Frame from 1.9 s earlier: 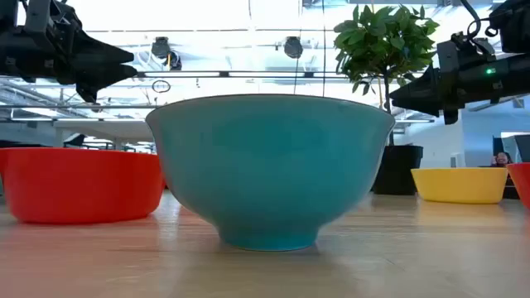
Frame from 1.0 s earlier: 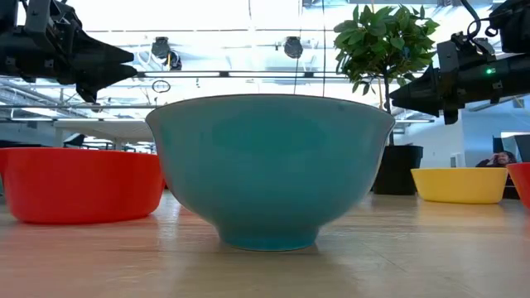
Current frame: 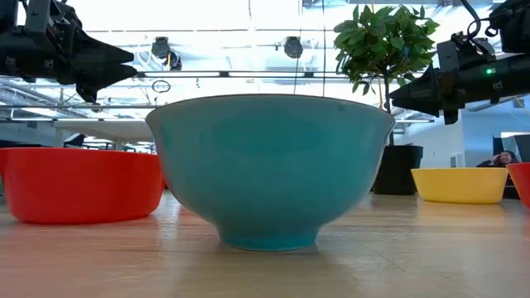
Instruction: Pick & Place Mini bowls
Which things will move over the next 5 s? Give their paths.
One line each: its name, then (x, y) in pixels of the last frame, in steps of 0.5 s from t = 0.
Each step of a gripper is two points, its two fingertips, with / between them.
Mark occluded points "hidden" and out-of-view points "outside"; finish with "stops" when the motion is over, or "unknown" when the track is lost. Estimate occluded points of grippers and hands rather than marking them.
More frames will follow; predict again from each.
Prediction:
robot's left gripper: (139, 69)/(133, 56) (139, 69)/(133, 56) (139, 69)/(133, 56) (139, 68)/(133, 56) (138, 51)/(133, 35) (134, 14)/outside (152, 41)/(148, 22) (136, 109)/(142, 86) (77, 140)/(94, 136) (53, 176)/(72, 180) (75, 168)/(77, 168)

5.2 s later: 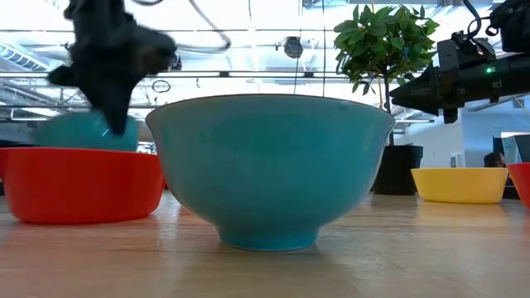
small teal bowl: (86, 141) (198, 50) (164, 87) (136, 105) (128, 113) stops
robot's left gripper: (121, 131)/(122, 131) (215, 42)/(217, 41) (170, 89)/(171, 89) (140, 113)/(140, 113) (142, 120)/(143, 120) (140, 116)/(147, 118) (182, 84)/(190, 79) (227, 35)/(231, 20) (221, 55)/(221, 31) (196, 142)/(182, 125) (232, 178)/(235, 170)
robot's right gripper: (396, 112)/(399, 118) (395, 101)/(398, 109) (396, 100)/(398, 109) (396, 91)/(397, 100) (396, 91)/(397, 100) (396, 92)/(397, 101) (395, 98)/(397, 107) (394, 115)/(396, 123) (393, 115)/(392, 122) (397, 110)/(395, 114) (404, 96)/(401, 102)

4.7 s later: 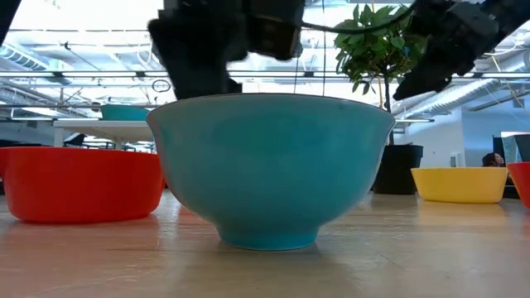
teal bowl with patterned interior: (270, 169) (263, 167) (275, 98) (236, 67) (178, 89) (155, 95) (147, 92) (145, 91) (147, 91) (159, 89) (152, 78)
robot's left gripper: (218, 164)/(213, 150) (231, 193)/(232, 190) (268, 107)/(268, 106) (222, 68)/(222, 68) (162, 88)/(163, 88) (139, 94)/(140, 94) (134, 88)/(135, 88) (130, 89)/(130, 88) (131, 88)/(131, 88) (146, 86)/(147, 86) (130, 75)/(130, 75)
robot's right gripper: (398, 99)/(396, 104) (409, 93)/(405, 99) (417, 91)/(411, 97) (409, 89)/(405, 95) (390, 88)/(390, 91) (381, 100)/(384, 102) (376, 113)/(378, 114) (370, 122)/(373, 122) stops

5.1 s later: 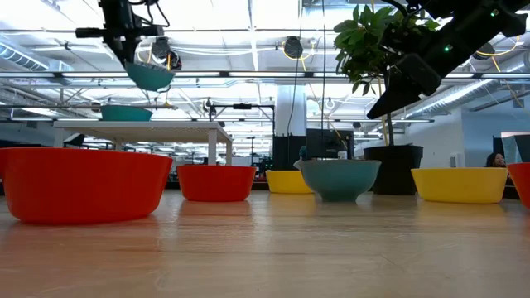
teal bowl with patterned interior: (149, 75) (139, 73) (134, 82) (132, 87) (132, 94) (132, 105) (131, 107) stops
robot's left gripper: (131, 72)/(131, 72) (108, 65)/(110, 66) (113, 80)/(116, 81) (111, 81)/(114, 81) (114, 98)/(116, 98) (114, 99)/(116, 99) (108, 98)/(115, 97) (121, 81)/(138, 77) (210, 15)/outside (136, 23)/outside (94, 156)/(70, 141)

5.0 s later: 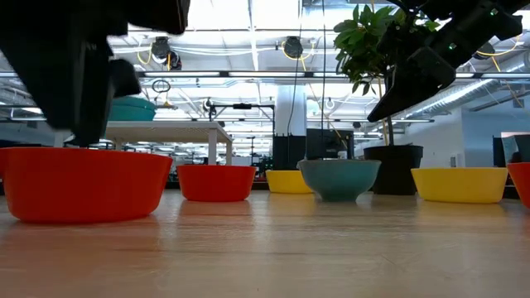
red plastic bowl: (84, 185) (80, 182) (125, 106) (181, 65) (172, 80) (163, 94) (153, 108) stops
robot's left gripper: (94, 156)/(70, 141) (68, 192)/(60, 191) (140, 75)/(140, 74) (196, 56)/(196, 56) (170, 91)/(170, 91) (166, 98)/(167, 98) (169, 107)/(170, 107) (169, 108)/(173, 108) (173, 94)/(181, 93) (238, 50)/(245, 42) (254, 70)/(261, 64)
robot's right gripper: (372, 127)/(371, 127) (372, 127)/(371, 127) (371, 126)/(370, 126) (371, 126)/(370, 127) (371, 126)/(370, 127) (371, 126)/(370, 127) (371, 127)/(370, 127) (371, 127)/(370, 127) (370, 126)/(369, 126) (357, 110)/(358, 112) (355, 105)/(357, 108)

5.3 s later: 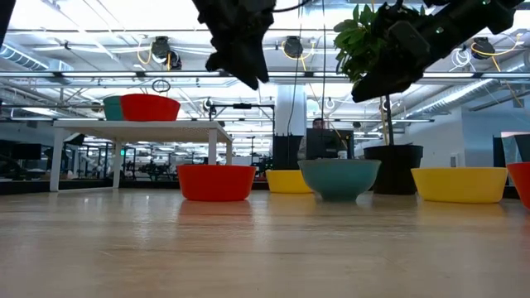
red plastic bowl: (216, 182) (216, 182) (217, 170) (218, 155) (202, 132) (175, 103) (154, 82) (155, 93) (157, 101) stops
robot's left gripper: (260, 90)/(268, 83) (227, 137)/(232, 133) (216, 184)/(221, 185) (219, 179)/(219, 179) (231, 70)/(231, 70) (177, 73)/(177, 73) (165, 82)/(165, 82) (167, 91)/(167, 91) (167, 102)/(168, 102) (162, 83)/(170, 80) (194, 24)/(201, 6)
robot's right gripper: (354, 102)/(356, 107) (352, 81)/(354, 87) (356, 86)/(358, 92) (356, 87)/(358, 92) (356, 87)/(358, 92) (356, 87)/(358, 92) (356, 87)/(358, 92) (356, 87)/(358, 92) (356, 87)/(359, 92) (356, 89)/(358, 94) (354, 91)/(358, 96)

